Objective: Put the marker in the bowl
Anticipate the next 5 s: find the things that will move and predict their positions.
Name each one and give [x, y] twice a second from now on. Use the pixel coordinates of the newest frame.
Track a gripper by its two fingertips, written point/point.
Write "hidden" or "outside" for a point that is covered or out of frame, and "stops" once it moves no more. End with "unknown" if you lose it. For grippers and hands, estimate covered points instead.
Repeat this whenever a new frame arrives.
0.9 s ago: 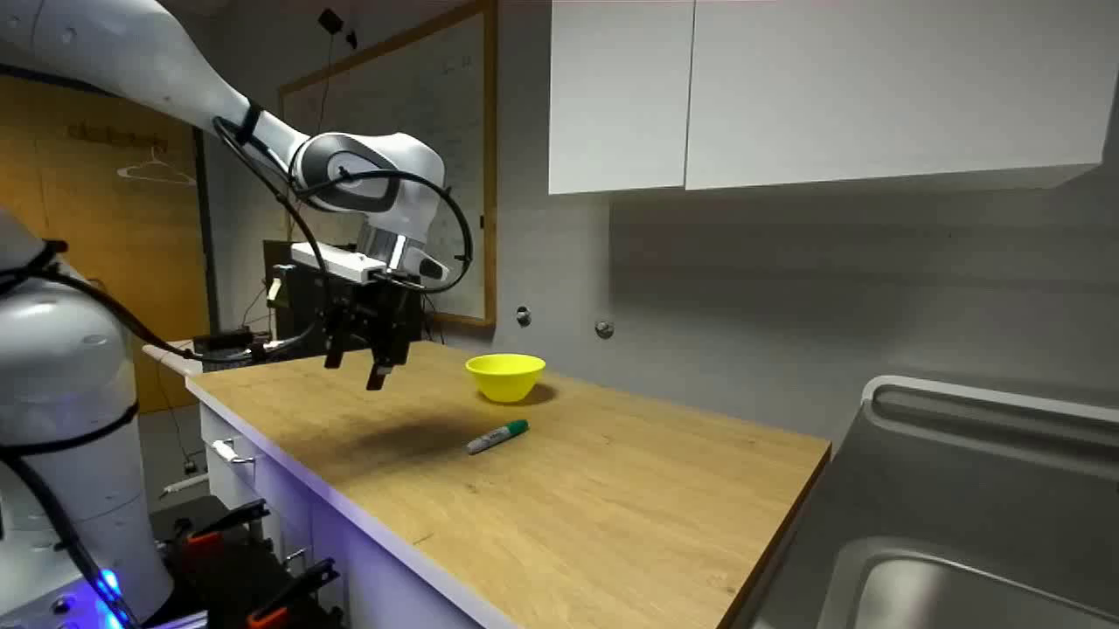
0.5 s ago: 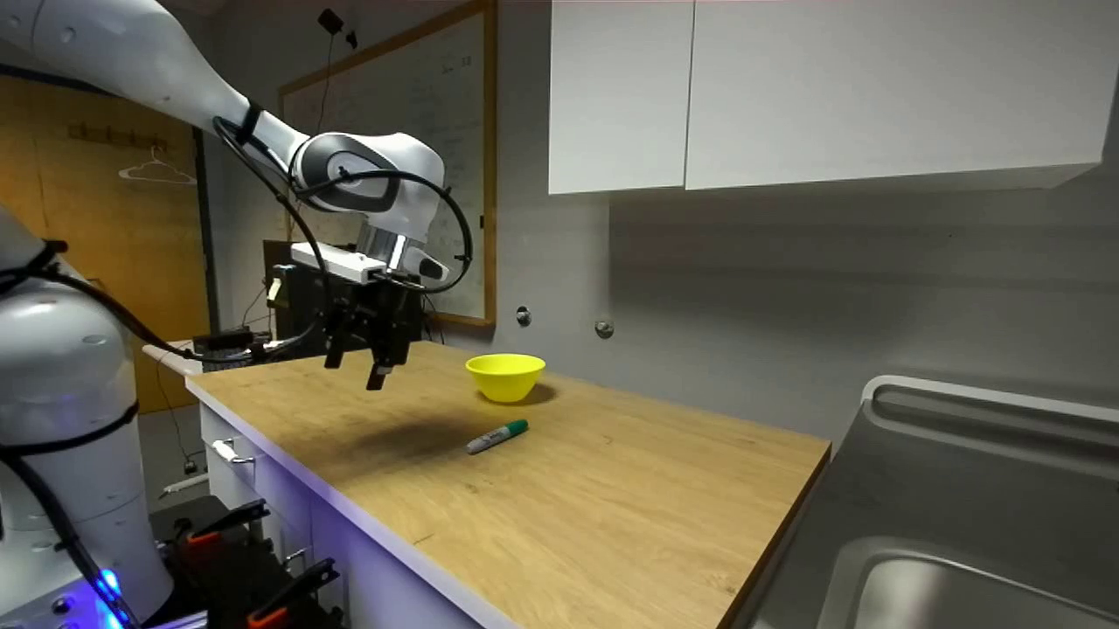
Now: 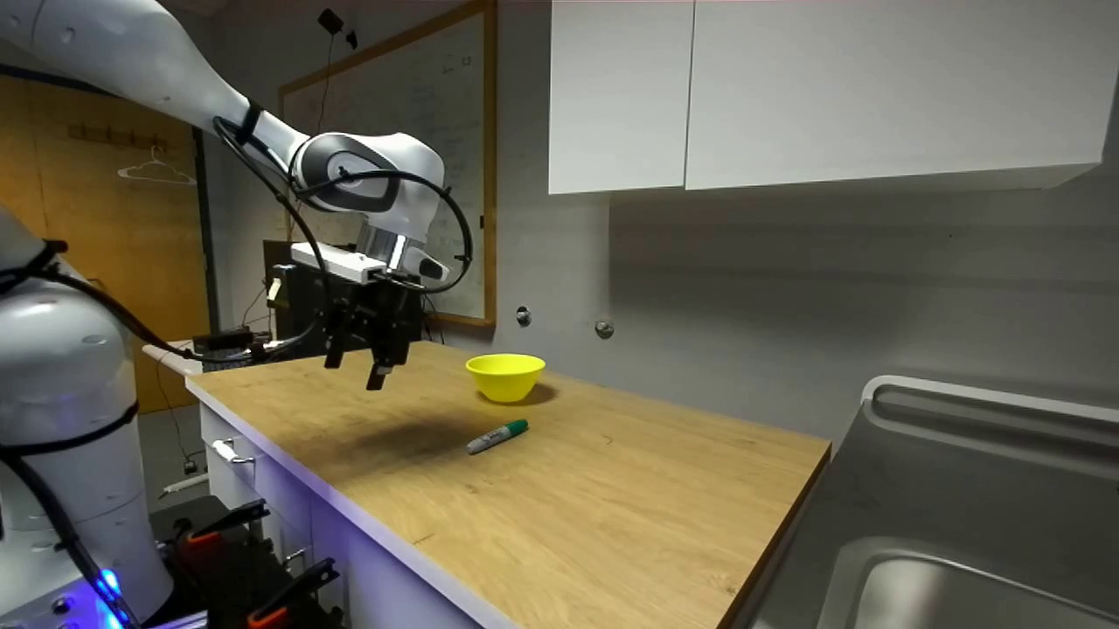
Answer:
green-capped marker: [497, 437] [497, 437] [497, 437] [497, 437] [497, 437] [497, 437] [497, 437] [500, 426] [503, 416] [506, 391] [505, 350]
gripper: [373, 391]/[334, 370] [374, 391]/[334, 370] [408, 383]/[367, 367] [468, 381]/[426, 371] [511, 400]/[471, 389] [516, 429]/[478, 412] [510, 448]/[477, 431] [503, 446]/[492, 440] [501, 442]/[494, 438] [509, 398]/[501, 395] [510, 350]/[502, 349]

